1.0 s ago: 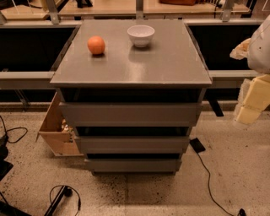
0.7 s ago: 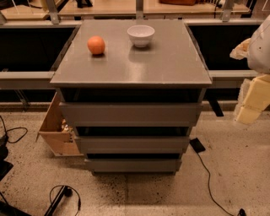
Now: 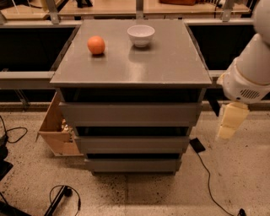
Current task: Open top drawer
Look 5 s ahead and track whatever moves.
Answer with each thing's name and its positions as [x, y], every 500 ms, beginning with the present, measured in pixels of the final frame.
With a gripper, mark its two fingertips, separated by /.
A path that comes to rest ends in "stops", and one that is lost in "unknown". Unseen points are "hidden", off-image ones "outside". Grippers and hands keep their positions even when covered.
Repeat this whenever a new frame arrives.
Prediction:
grey top drawer: [131, 110] [131, 110] [131, 110] [131, 110] [131, 110] [131, 110] [131, 111] [131, 112] [131, 113] [131, 117] [131, 117]
robot gripper with yellow fingers: [224, 138]/[220, 127] [212, 143]/[209, 134] [201, 143]/[199, 134] [189, 142]/[187, 133] [184, 140]/[183, 131] [179, 138]/[178, 129] [178, 134]/[178, 124] [179, 127]/[178, 119] [181, 121]/[180, 115] [181, 124]/[180, 118] [181, 125]/[180, 119]

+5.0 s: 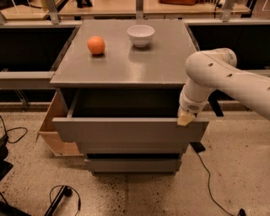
grey top drawer: [131, 117] [131, 117] [131, 117] [131, 117] [131, 117] [131, 121] [130, 125] [130, 128] [131, 132] [130, 136] [130, 137]
robot gripper with yellow fingers: [181, 125]/[180, 119] [181, 125]/[180, 119] [180, 132]/[180, 124] [180, 141]/[180, 132] [180, 151]/[180, 140] [181, 147]/[181, 137] [183, 151]/[182, 142] [186, 159]/[185, 149] [189, 167]/[188, 157] [192, 175]/[191, 164] [193, 178]/[192, 167]

